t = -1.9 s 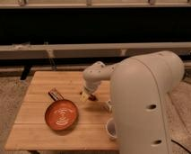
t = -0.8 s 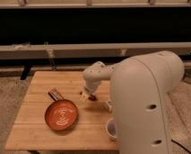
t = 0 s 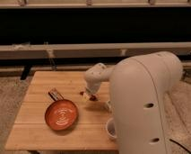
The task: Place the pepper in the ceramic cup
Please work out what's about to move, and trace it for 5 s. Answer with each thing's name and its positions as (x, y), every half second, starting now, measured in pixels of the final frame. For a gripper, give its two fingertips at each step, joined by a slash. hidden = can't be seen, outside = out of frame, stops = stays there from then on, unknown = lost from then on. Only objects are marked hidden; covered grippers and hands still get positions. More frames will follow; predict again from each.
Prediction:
dark red pepper: (89, 96) (89, 96) (89, 96) (89, 96) (89, 96) (87, 99) (85, 102) (84, 102) (84, 101) stops
robot's right gripper: (83, 101)/(93, 88) (85, 100)/(92, 91) (87, 94)/(89, 92) (87, 92)/(89, 90) (88, 94)/(94, 85) (84, 95)/(92, 83) (83, 96)/(90, 84) (83, 95)/(90, 82) (82, 101)/(87, 87) (82, 103)/(85, 92) (83, 99)/(84, 97)

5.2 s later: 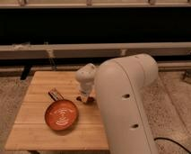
dark red pepper: (85, 99) (86, 96) (86, 94) (86, 92) (89, 93) (93, 95) (97, 97) (101, 100) (106, 103) (110, 106) (110, 109)
robot's right gripper: (84, 98)/(84, 97) (84, 95)/(85, 94) (84, 92)/(84, 91) (84, 91)/(84, 90) (86, 91)/(86, 90) (91, 93)/(91, 92) (95, 96)/(95, 95) (98, 99)/(98, 98) (104, 102)/(104, 101) (108, 104)/(108, 103) (108, 110)/(108, 108)

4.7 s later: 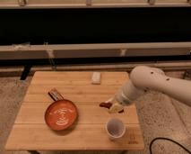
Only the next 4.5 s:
dark red pepper: (112, 107) (108, 111) (110, 111) (111, 113) (112, 116) (112, 118) (110, 118) (108, 118) (109, 121) (111, 127)
robot's right gripper: (110, 106)/(110, 105) (106, 111)/(107, 106) (107, 113)/(108, 106) (110, 111)/(110, 110) (111, 114)/(111, 113) (110, 116)/(111, 115) (106, 116)/(106, 115) (106, 122)/(106, 112) (107, 129)/(108, 106) (106, 130)/(108, 105)

